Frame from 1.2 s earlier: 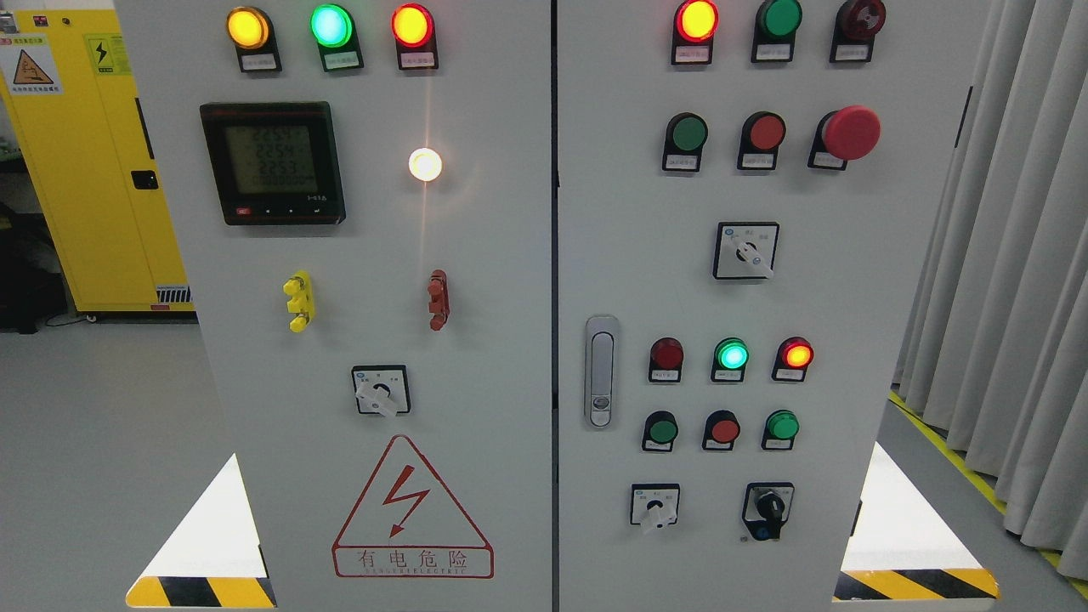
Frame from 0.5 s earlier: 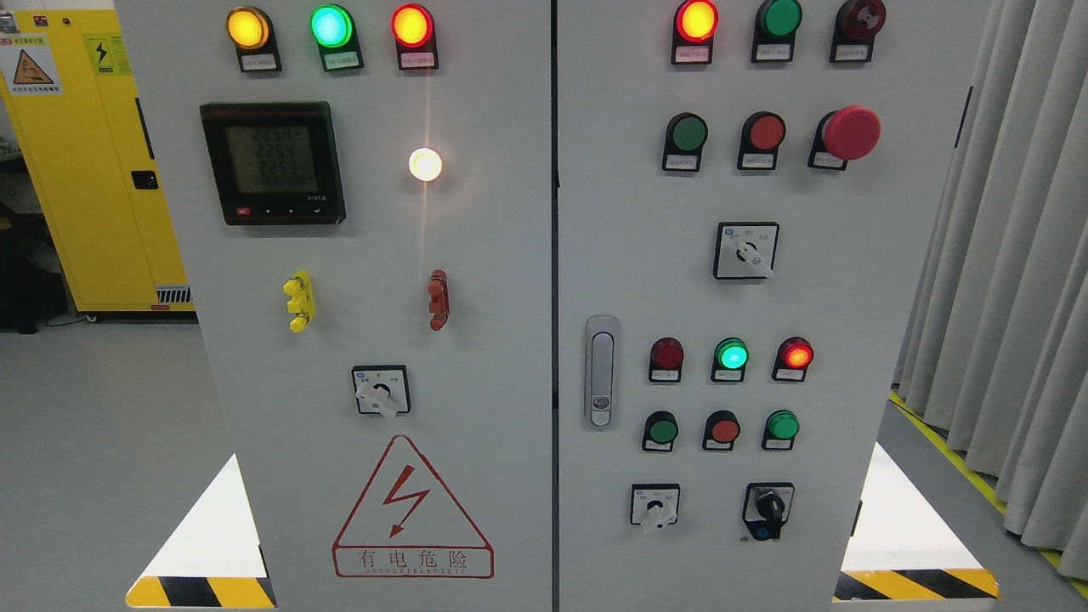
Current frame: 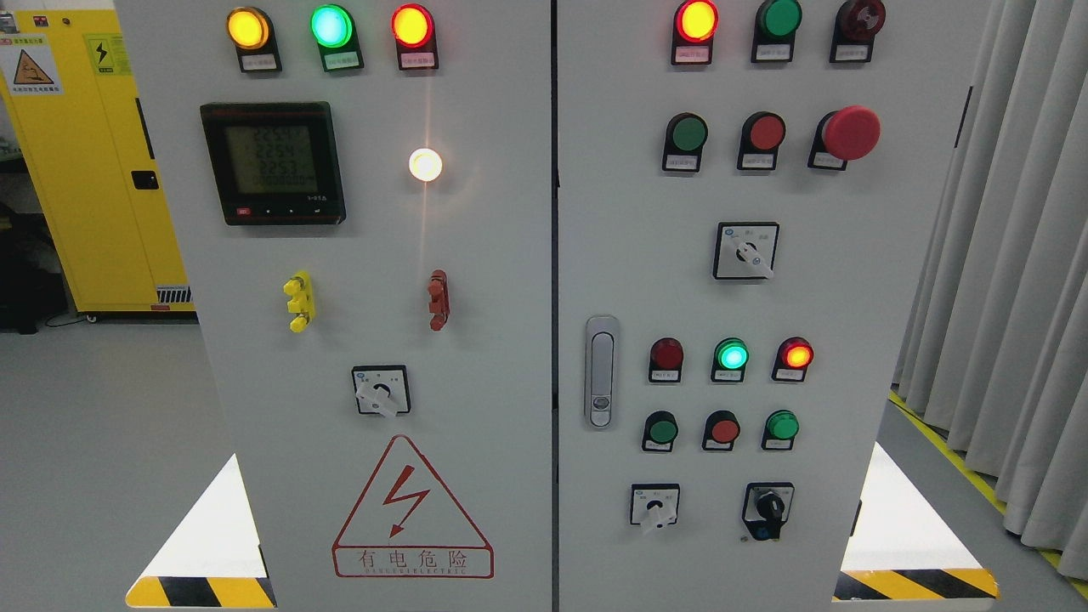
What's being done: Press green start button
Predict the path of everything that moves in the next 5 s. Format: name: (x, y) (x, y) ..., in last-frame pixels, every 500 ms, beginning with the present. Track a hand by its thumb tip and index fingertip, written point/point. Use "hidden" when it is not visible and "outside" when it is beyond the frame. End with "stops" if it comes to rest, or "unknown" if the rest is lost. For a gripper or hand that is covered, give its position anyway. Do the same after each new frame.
right robot hand: outside outside outside outside outside outside outside (755, 610)/(734, 539) (736, 594)/(715, 498) (721, 568)/(696, 474) (708, 547)/(682, 458)

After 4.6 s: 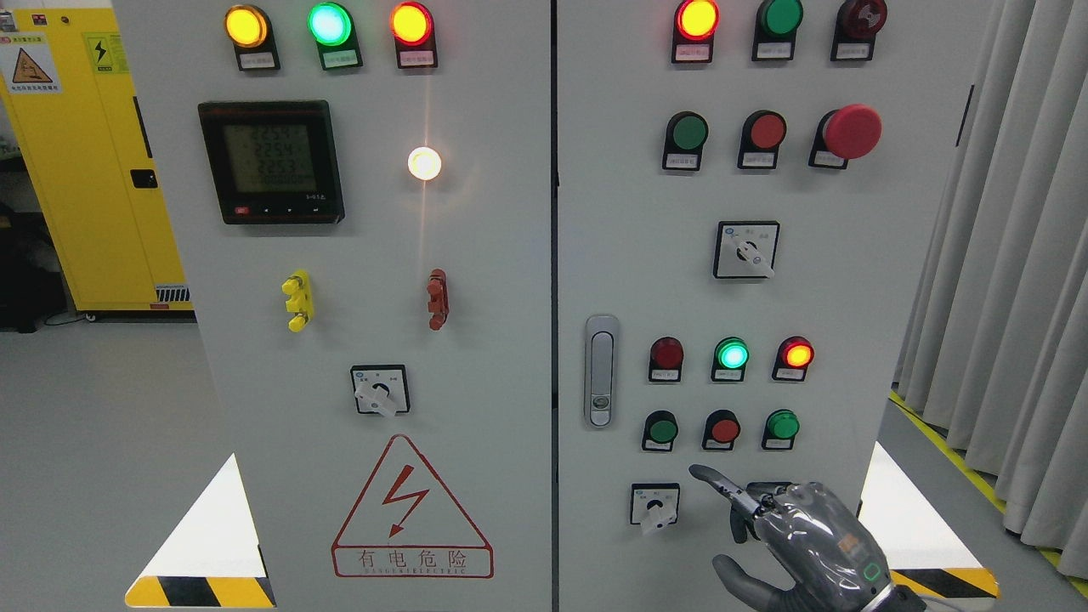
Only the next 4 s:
right robot hand: (717, 561)/(692, 469) (705, 543)/(679, 454) (695, 529)/(670, 443) (692, 523)/(667, 438) (690, 518)/(668, 435) (690, 516)/(668, 435) (693, 532)/(673, 447) (666, 548)/(665, 489) (636, 559)/(655, 530)

